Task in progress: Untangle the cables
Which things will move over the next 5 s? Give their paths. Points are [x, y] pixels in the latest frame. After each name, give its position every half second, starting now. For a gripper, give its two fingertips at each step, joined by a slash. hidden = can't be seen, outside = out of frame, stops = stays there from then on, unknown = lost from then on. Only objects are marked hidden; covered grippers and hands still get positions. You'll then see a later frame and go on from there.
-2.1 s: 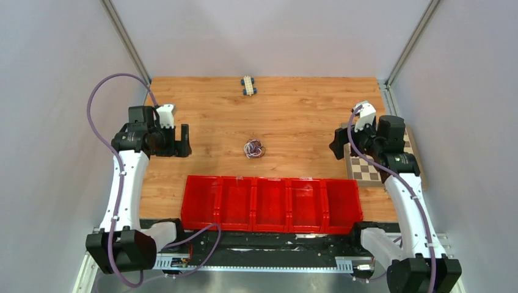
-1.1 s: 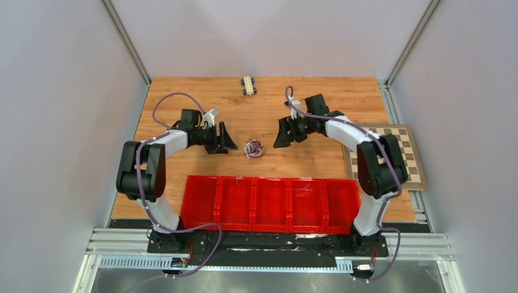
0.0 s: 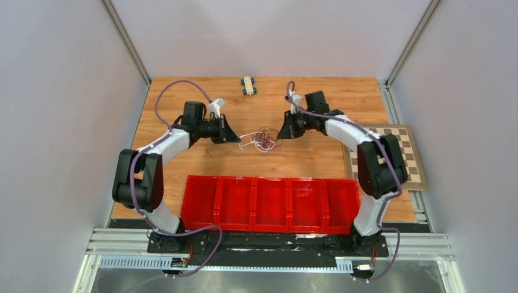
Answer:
white cable: [257, 142] [223, 142] [202, 154] [185, 158] [185, 152] stops
short brown cable: [268, 137] [283, 138] [314, 138] [335, 135] [325, 125] [301, 131] [292, 134] [292, 134] [292, 134] [294, 131] [294, 125]
long brown cable: [265, 138] [272, 136] [276, 142] [274, 136] [270, 132] [259, 135] [255, 138] [255, 138] [255, 138] [263, 132] [284, 117]
thin pink cable: [263, 141] [236, 139] [214, 153] [199, 155] [198, 152] stops
orange cable: [264, 141] [239, 137] [216, 151] [200, 152] stops
blue-purple cable: [262, 142] [234, 140] [212, 154] [198, 155] [196, 153] stops
robot's left gripper: [240, 140]/[240, 140] [202, 140]/[202, 140] [181, 153]/[181, 153] [163, 161]/[163, 161] [168, 155]/[168, 155] [172, 151]/[172, 151] [173, 151]/[173, 151] [173, 152]/[173, 152] [174, 152]/[174, 152] [173, 153]/[173, 153] [171, 156]/[171, 156]
robot's right gripper: [278, 138]/[278, 138] [320, 138]/[321, 138] [341, 137]/[341, 137] [352, 126]/[352, 126] [345, 113]/[345, 113] [326, 128]/[337, 127] [297, 144]/[307, 139] [283, 145]/[292, 140] [281, 131]/[292, 125] [293, 128]/[293, 128] [362, 76]/[363, 76]

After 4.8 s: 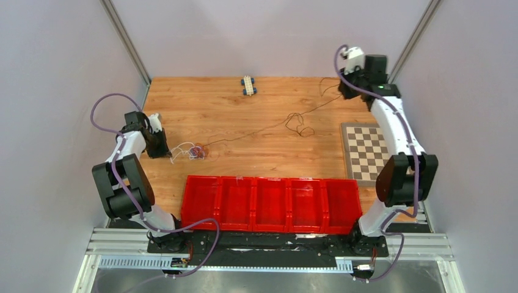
short brown cable: [299, 125] [284, 125] [285, 125] [285, 125] [285, 125] [290, 121] [324, 118] [340, 171] [343, 199] [342, 204] [342, 206]
long brown cable: [279, 121] [293, 108] [265, 144] [256, 156] stops
robot's left gripper: [171, 155]/[171, 155] [170, 157]/[170, 157] [170, 156]/[170, 156] [172, 154]/[172, 154] [172, 155]/[172, 155] [174, 156]/[174, 156] [176, 157]/[176, 157] [178, 159]/[178, 159] stops
robot's right gripper: [337, 90]/[338, 90] [371, 68]/[372, 67] [304, 125]/[304, 125] [297, 125]/[311, 116] [278, 134]/[291, 125] [285, 125]/[285, 125] [323, 108]/[323, 107] [345, 177]/[345, 176] [338, 192]/[339, 192] [339, 194]/[341, 192] [328, 177]/[341, 166]

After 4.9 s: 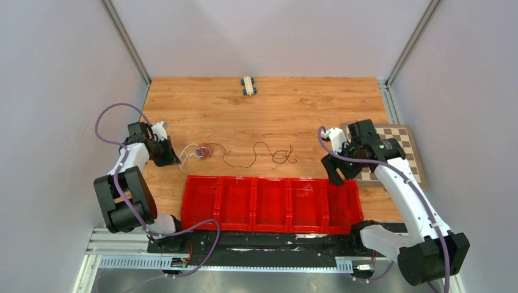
white cable: [192, 153] [194, 154] [197, 156] [198, 158] [199, 158] [207, 157] [196, 156] stops
long brown cable: [254, 155] [254, 155] [254, 155] [255, 155] [257, 155] [266, 152] [278, 142] [287, 145] stops
thin pink cable: [204, 146] [205, 148] [206, 150] [206, 153] [207, 153] [220, 146] [210, 149] [206, 149] stops
orange cable: [205, 150] [205, 150] [206, 153] [207, 154] [208, 155] [221, 148] [211, 149] [207, 148] stops
blue-purple cable: [202, 151] [203, 152] [204, 154] [205, 157] [206, 157] [220, 150] [209, 152] [204, 151] stops
robot's left gripper: [180, 162]/[180, 162] [185, 164]/[185, 164] [189, 167]/[189, 167] [190, 168]/[190, 168] [190, 168]/[190, 168] [188, 167]/[188, 167] [176, 164]/[176, 164] stops
robot's right gripper: [330, 183]/[343, 172] [292, 156]/[303, 140] [237, 152]/[246, 139] [221, 156]/[227, 148] [227, 153]/[227, 153] [247, 140]/[247, 139] [285, 116]/[285, 116] [291, 146]/[298, 138] [283, 152]/[297, 140] [272, 146]/[289, 139] [274, 148]/[290, 136]

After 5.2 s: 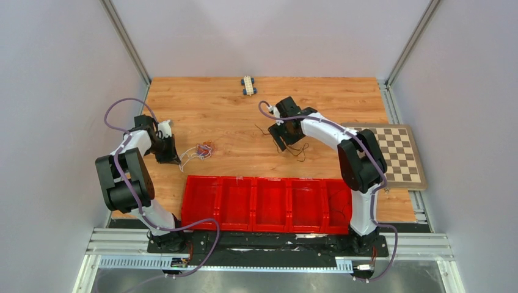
white cable: [194, 155] [194, 155] [196, 155] [196, 155] [197, 155] [197, 155] [197, 155] [197, 155] [198, 155] [230, 151] [237, 150]
long brown cable: [285, 144] [289, 143] [321, 127] [336, 169] [344, 194] [341, 200] stops
thin pink cable: [206, 149] [206, 149] [206, 149] [206, 149] [206, 149] [206, 149] [206, 149] [206, 149] [206, 149] [237, 143] [245, 143]
orange cable: [206, 148] [206, 148] [206, 148] [206, 148] [206, 148] [206, 148] [206, 148] [206, 148] [207, 148] [239, 143] [247, 143]
blue-purple cable: [204, 151] [204, 151] [204, 151] [204, 151] [204, 151] [204, 151] [204, 151] [204, 151] [204, 151] [236, 146] [244, 145]
robot's left gripper: [180, 162]/[180, 162] [180, 162]/[180, 162] [182, 164]/[182, 164] [184, 166]/[184, 166] [184, 167]/[184, 167] [184, 167]/[184, 167] [184, 167]/[184, 167] [184, 166]/[184, 166] [188, 168]/[188, 168] [219, 162]/[219, 162] [223, 153]/[226, 153]
robot's right gripper: [283, 148]/[296, 140] [291, 148]/[292, 148] [328, 135]/[329, 134] [364, 180]/[365, 180] [373, 185]/[374, 184] [338, 193]/[338, 192] [324, 192]/[324, 191] [332, 199]/[334, 194] [324, 186]/[332, 163] [294, 158]/[303, 143] [264, 137]/[273, 131]

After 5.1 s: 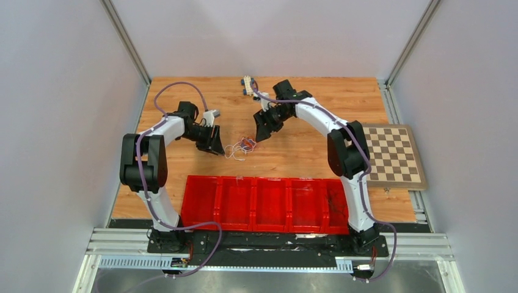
white cable: [239, 150] [238, 151] [242, 151] [255, 144] [279, 141] [291, 143] [293, 144] [295, 146] [298, 149] stops
thin pink cable: [247, 143] [247, 146] [248, 144] [251, 137] [237, 135] [214, 133] [189, 127] [178, 131] [181, 153] [197, 185] [205, 194]
orange cable: [248, 143] [249, 145] [252, 143] [263, 137] [289, 136] [303, 140] [305, 141] [306, 142] [308, 145] stops
blue-purple cable: [246, 145] [247, 147] [250, 146] [260, 139] [286, 138] [299, 141] [301, 142] [303, 143] [304, 147] stops
robot's left gripper: [219, 153]/[225, 154] [227, 143]/[233, 143] [245, 146]/[246, 146] [228, 140]/[228, 140] [194, 138]/[194, 138] [160, 133]/[160, 133] [156, 113]/[156, 113] [157, 118]/[157, 118] [164, 146]/[164, 146] [175, 171]/[175, 171] [192, 181]/[192, 181]
robot's right gripper: [257, 141]/[265, 135] [246, 147]/[250, 144] [249, 147]/[249, 147] [266, 135]/[267, 135] [291, 133]/[291, 133] [306, 139]/[307, 138] [307, 140]/[307, 140] [308, 141]/[309, 141] [310, 145]/[310, 145] stops

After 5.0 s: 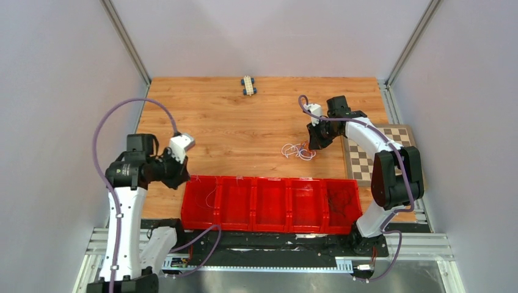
white cable: [298, 151] [297, 151] [288, 149] [267, 147] [263, 144] [257, 128] [179, 122] [165, 131] [213, 162] [217, 186] [222, 175]
thin pink cable: [205, 193] [202, 205] stops
orange cable: [308, 148] [306, 147] [295, 140] [273, 138] [276, 135] [304, 131] [316, 135] [317, 138] [313, 139] stops
blue-purple cable: [304, 150] [303, 148] [291, 143] [270, 141] [273, 139] [299, 132] [313, 137] [313, 139] [309, 140] stops
robot's left gripper: [190, 177]/[190, 177] [193, 198]/[195, 201] [205, 144]/[218, 159] [259, 145]/[265, 154] [264, 148]/[264, 148] [228, 127]/[228, 127] [164, 98]/[164, 98] [168, 105]/[168, 105] [201, 137]/[201, 137] [208, 163]/[208, 163] [209, 158]/[209, 158]
robot's right gripper: [310, 148]/[310, 148] [309, 148]/[310, 148] [297, 137]/[297, 137] [274, 138]/[275, 138] [275, 135]/[275, 135] [307, 127]/[308, 126] [320, 133]/[321, 133] [320, 135]/[320, 135] [317, 134]/[317, 134] stops

